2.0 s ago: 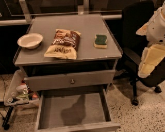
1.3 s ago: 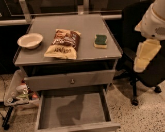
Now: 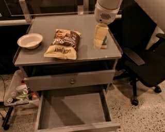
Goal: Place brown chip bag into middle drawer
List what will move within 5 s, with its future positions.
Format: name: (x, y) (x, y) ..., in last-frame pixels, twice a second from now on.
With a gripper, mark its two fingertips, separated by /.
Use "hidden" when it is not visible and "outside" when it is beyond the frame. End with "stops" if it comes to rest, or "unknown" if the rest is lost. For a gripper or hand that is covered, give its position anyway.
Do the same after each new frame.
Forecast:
robot gripper with yellow fingers: (96, 49)/(100, 18) (90, 50)/(94, 20) (81, 49)/(85, 22) (73, 49)/(78, 22) (70, 48)/(74, 23) (68, 50)/(72, 26) (67, 54)/(70, 30) (66, 56)/(70, 34) (66, 55)/(69, 39) (66, 54)/(68, 44) (66, 54)/(68, 46)

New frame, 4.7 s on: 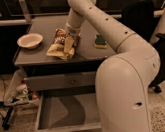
brown chip bag: (64, 44) (64, 44) (67, 45) (70, 47) (70, 48) (73, 55) (76, 62) (83, 71) (84, 76) (88, 83) (90, 97)
robot gripper with yellow fingers: (66, 54)/(68, 45) (66, 54)/(68, 46) (69, 52)/(70, 46) (72, 51)/(73, 45) (72, 52)/(73, 46) (74, 60)/(76, 54) (77, 68)/(78, 62) (83, 78)/(85, 72) (85, 83)/(86, 77) (87, 90)/(89, 84) (88, 103)/(90, 97)

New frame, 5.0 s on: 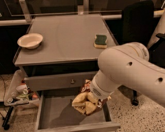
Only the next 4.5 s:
brown chip bag: (90, 97) (88, 102) (83, 103) (76, 103) (73, 105) stops
robot gripper with yellow fingers: (88, 103)/(90, 97) (86, 106)/(88, 100) (82, 106)/(83, 101) (75, 106)/(77, 102) (72, 108)/(73, 104) (72, 106)/(73, 102) stops

